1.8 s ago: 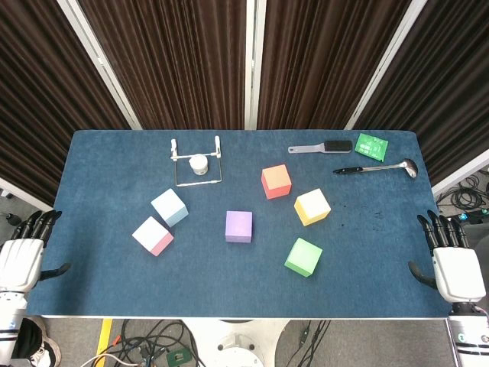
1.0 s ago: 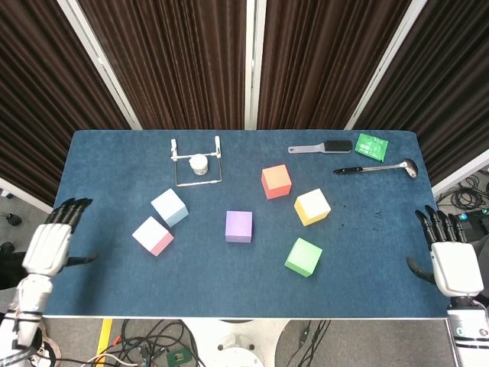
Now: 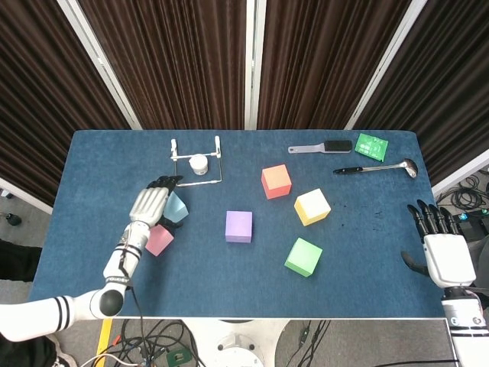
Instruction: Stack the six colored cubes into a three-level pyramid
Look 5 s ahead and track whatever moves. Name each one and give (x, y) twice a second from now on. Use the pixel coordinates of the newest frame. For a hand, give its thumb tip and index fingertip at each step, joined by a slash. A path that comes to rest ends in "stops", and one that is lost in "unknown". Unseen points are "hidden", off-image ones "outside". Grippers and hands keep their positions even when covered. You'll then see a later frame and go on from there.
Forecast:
light blue cube: (170, 207) (170, 207) (170, 207) (175, 205) (184, 211) (196, 227) (202, 227) (207, 225) (211, 226) stops
left robot hand: (182, 224)/(183, 177) (178, 222)/(176, 176) (175, 218)/(170, 172) (179, 217)/(175, 170) (184, 223)/(187, 177) (192, 240)/(210, 196) (198, 241)/(218, 197) (204, 239)/(224, 196) (209, 239)/(229, 196) stops
right robot hand: (403, 252)/(408, 206) (403, 252)/(410, 205) (403, 252)/(410, 206) (404, 251)/(412, 205) (408, 247)/(416, 201) (410, 240)/(419, 192) (406, 240)/(414, 192) (408, 241)/(415, 194) (411, 242)/(418, 195) stops

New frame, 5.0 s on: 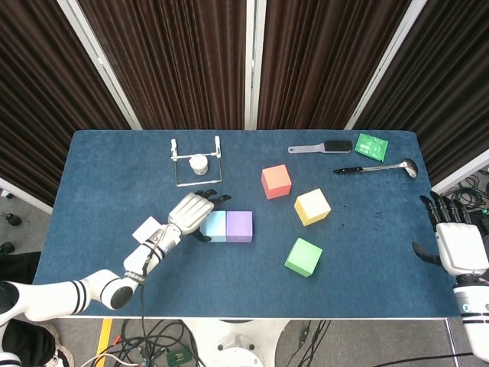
yellow cube: (313, 207) (313, 207) (313, 207) (313, 207) (313, 207) (313, 207) (311, 208) (306, 208) (292, 209) (275, 220) (271, 223)
left robot hand: (211, 239)/(231, 197) (210, 240)/(232, 199) (209, 243)/(232, 201) (192, 245)/(211, 199) (141, 238)/(149, 187) (123, 238)/(127, 186) (112, 239)/(114, 186) (115, 240)/(116, 186) (114, 240)/(116, 185) (109, 244)/(111, 188) (107, 243)/(110, 187)
right robot hand: (413, 243)/(421, 196) (414, 244)/(422, 197) (415, 244)/(422, 197) (406, 238)/(407, 192) (371, 226)/(358, 185) (341, 222)/(324, 184) (321, 219)/(302, 182) (313, 218)/(297, 180) (298, 219)/(282, 180) (280, 231)/(265, 190) (275, 234)/(262, 193)

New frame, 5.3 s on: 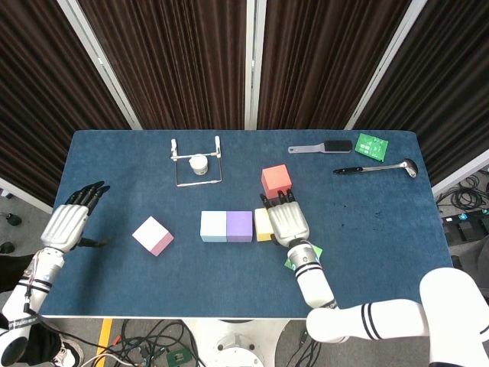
left robot hand: (106, 242)/(109, 187) (106, 242)/(109, 187) (105, 243)/(109, 187) (106, 243)/(109, 188) (107, 243)/(109, 188) (105, 243)/(107, 188) (106, 246)/(111, 190) (118, 254)/(122, 200) (138, 257)/(136, 205) (160, 255)/(151, 206) (154, 250)/(141, 203)
right robot hand: (272, 236)/(261, 195) (267, 236)/(257, 195) (268, 237)/(258, 196) (268, 237)/(258, 197) (268, 239)/(258, 198) (269, 239)/(258, 198) (280, 234)/(270, 187) (302, 220)/(300, 170) (318, 214)/(319, 164) (327, 214)/(329, 166) (324, 216)/(324, 168)

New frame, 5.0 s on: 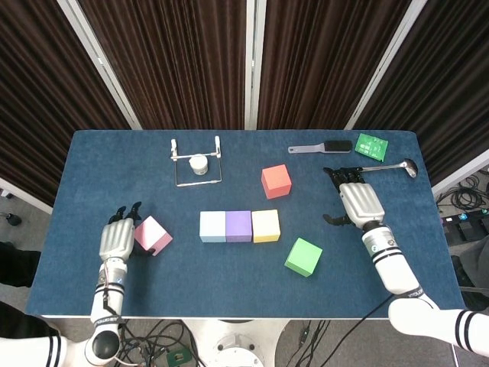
pink cube: (152, 236) (154, 236) (155, 231) (144, 223) (138, 222) (138, 222) (159, 223) (196, 223) (215, 219) (222, 218) (223, 216)
left robot hand: (154, 250)/(141, 203) (157, 251)/(143, 203) (156, 247)/(147, 197) (143, 240)/(140, 188) (136, 239)/(132, 187) (136, 239)/(131, 187) (156, 240)/(158, 186) (190, 240)/(201, 186) (209, 235)/(223, 184) (215, 234)/(232, 184) (215, 232)/(235, 183)
right robot hand: (324, 216)/(324, 168) (322, 218)/(322, 172) (313, 220)/(310, 176) (297, 222)/(291, 181) (281, 225)/(268, 185) (279, 223)/(267, 184) (297, 212)/(291, 169) (326, 196)/(328, 149) (340, 195)/(344, 148) (343, 197)/(349, 151) (344, 198)/(350, 153)

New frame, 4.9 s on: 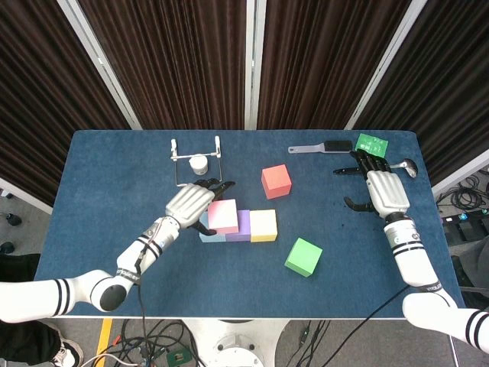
left robot hand: (215, 232)/(235, 183) (215, 231)/(235, 182) (215, 232)/(235, 183) (216, 232)/(235, 184) (216, 233)/(236, 184) (216, 233)/(236, 185) (216, 233)/(237, 185) (177, 226)/(192, 173) (130, 226)/(131, 172) (109, 230)/(102, 175) (110, 232)/(103, 177)
right robot hand: (345, 198)/(351, 152) (344, 200)/(349, 155) (344, 202)/(349, 158) (343, 203)/(348, 159) (343, 203)/(348, 159) (343, 204)/(349, 161) (345, 206)/(350, 162) (336, 205)/(334, 163) (310, 199)/(296, 160) (284, 193)/(267, 158) (275, 189)/(258, 152)

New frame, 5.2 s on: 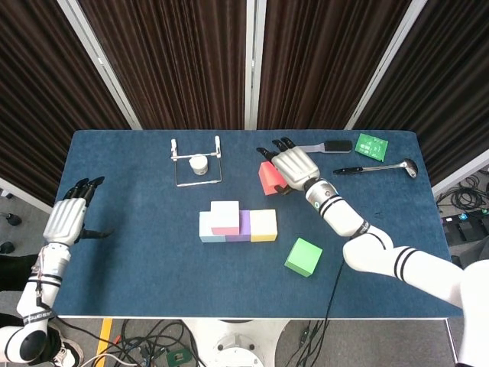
red cube: (274, 177) (271, 197) (269, 210) (262, 216) (255, 218) (254, 218) (254, 218) stops
right robot hand: (275, 187)/(257, 149) (269, 208)/(255, 166) (265, 222)/(252, 180) (258, 228)/(244, 186) (251, 230)/(238, 188) (249, 230)/(236, 188) (251, 229)/(238, 187) (250, 229)/(239, 187) (251, 228)/(240, 186) stops

